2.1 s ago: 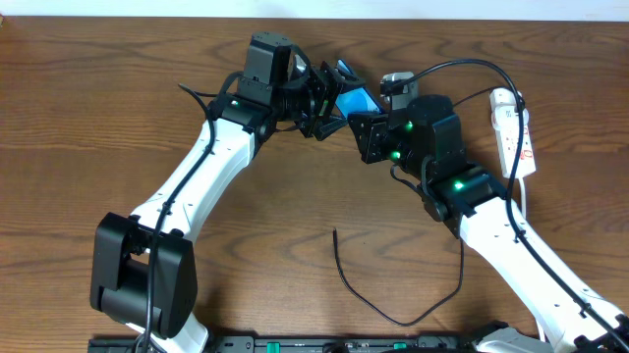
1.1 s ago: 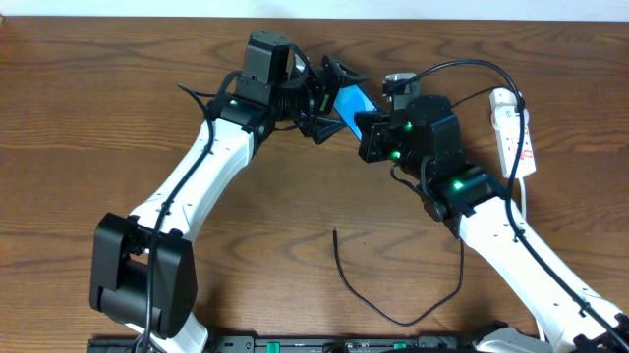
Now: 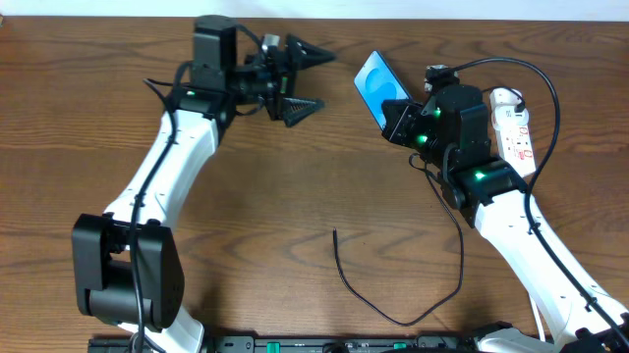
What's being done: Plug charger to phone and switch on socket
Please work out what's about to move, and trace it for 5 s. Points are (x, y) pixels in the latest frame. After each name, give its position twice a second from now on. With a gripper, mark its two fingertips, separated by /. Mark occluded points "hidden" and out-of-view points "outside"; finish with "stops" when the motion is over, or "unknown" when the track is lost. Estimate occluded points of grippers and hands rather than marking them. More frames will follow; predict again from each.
blue Galaxy smartphone: (383, 91) (380, 95) (374, 84) (369, 72) (364, 60) (362, 57) (356, 54) (341, 62) (335, 63) stops
left gripper: (334, 56)/(323, 104) (306, 46)/(301, 94) (302, 40)/(298, 89) (303, 36)/(298, 83) (304, 32)/(299, 79) (308, 33)/(302, 79) (307, 32)/(301, 78) (318, 30)/(309, 74) (329, 29)/(315, 74) stops
right gripper: (383, 104)/(391, 114) (381, 105)/(387, 115) (377, 94)/(383, 106) (372, 82)/(378, 96) (368, 70)/(374, 86) (367, 68)/(373, 83) (361, 66)/(367, 82) (345, 74)/(352, 89) (340, 76)/(346, 91) stops

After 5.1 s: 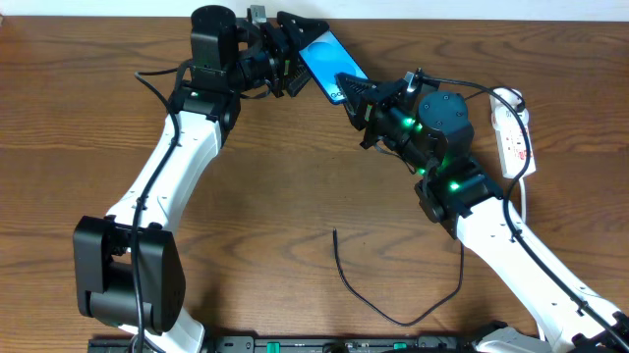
blue Galaxy smartphone: (330, 63) (329, 65) (327, 68) (324, 68) (322, 68) (293, 62) (239, 61) (214, 73) (210, 78) stops
left gripper: (328, 26)/(313, 72) (329, 31)/(316, 66) (329, 36)/(317, 60) (325, 37)/(315, 57) (321, 39)/(314, 53) (291, 33)/(286, 45) (241, 31)/(237, 42) (223, 40)/(219, 48) (220, 44)/(217, 50) stops
right gripper: (336, 76)/(343, 91) (333, 77)/(340, 92) (331, 77)/(337, 94) (332, 69)/(335, 100) (334, 61)/(332, 106) (334, 58)/(332, 108) (329, 69)/(335, 99) (308, 110)/(325, 124) (301, 156)/(333, 166) (312, 192)/(358, 201) (302, 220)/(366, 225)

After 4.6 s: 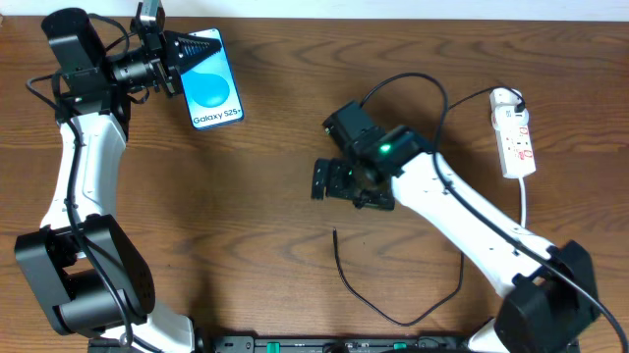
right gripper: (316, 197)/(360, 205) (299, 226)/(368, 229) (299, 233)/(364, 237) (299, 241)/(361, 245) (301, 243)/(359, 248) (303, 244)/(357, 250) (310, 242)/(354, 246) (322, 242)/(344, 244) (328, 242)/(337, 243) (329, 242)/(336, 243) (315, 233)/(322, 234)

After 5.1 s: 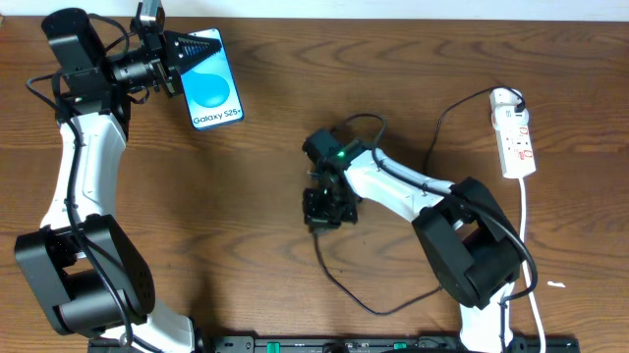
blue Galaxy smartphone: (210, 78) (204, 76) (190, 70) (182, 66) (186, 65) (197, 64) (209, 65) (212, 65) (214, 66) stops
black charger cable: (448, 232) (420, 227) (403, 217) (389, 209) (381, 204) (379, 201) (377, 198) stops
left gripper: (220, 44)/(217, 51) (215, 39)/(212, 46) (201, 33)/(199, 40) (192, 29)/(191, 35) (196, 27)/(195, 34) (207, 27)/(206, 34) (220, 27)/(219, 33) (224, 28)/(222, 34) (226, 28)/(224, 34) stops
right gripper: (312, 230)/(318, 231) (259, 200)/(263, 205) (243, 179)/(246, 185) (231, 162)/(234, 168) (227, 154)/(230, 160) (226, 151)/(229, 157) (225, 148)/(228, 153) (225, 145)/(228, 150) (227, 140)/(230, 145) stops

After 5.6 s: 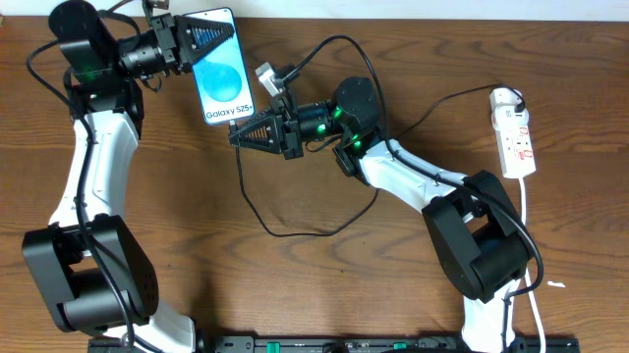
right gripper: (229, 137)/(232, 142) (228, 139)/(231, 144) (228, 139)/(231, 144) (228, 139)/(231, 143) (228, 138)/(231, 143) (227, 137)/(230, 142) (227, 135)/(230, 140) (227, 133)/(230, 138) (228, 132)/(231, 137) (228, 132)/(231, 136) (229, 127)/(234, 125)

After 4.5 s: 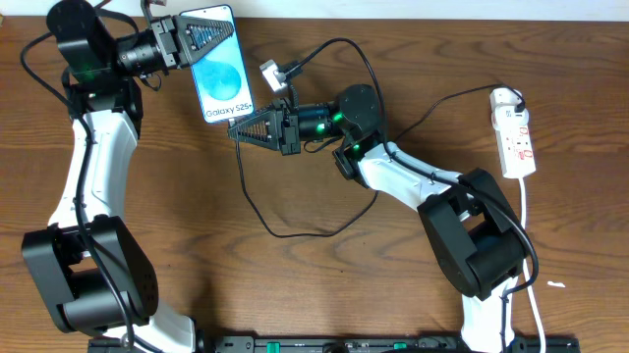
blue Galaxy smartphone: (218, 64) (219, 67) (209, 69) (199, 69) (190, 69) (185, 73) (211, 98) (229, 134) (237, 169) (233, 195) (231, 202)
black charger cable: (375, 196) (375, 197) (373, 196) (370, 195) (368, 192) (365, 189) (373, 190) (387, 206) (398, 217) (403, 225) (403, 227)
left gripper: (233, 27)/(231, 33) (235, 31)/(233, 36) (225, 34)/(224, 38) (213, 34)/(213, 39) (203, 33)/(203, 38) (197, 37)/(197, 42) (224, 65)/(223, 69) (242, 103)/(239, 108) (246, 142)/(242, 146) (241, 171)/(236, 176) (236, 179)/(231, 183)
right gripper: (228, 132)/(231, 136) (229, 127)/(234, 125) (234, 121)/(237, 106) (237, 118)/(242, 101) (250, 114)/(257, 103) (274, 118)/(281, 119) (299, 111)/(319, 133) (310, 108)/(329, 135) stops

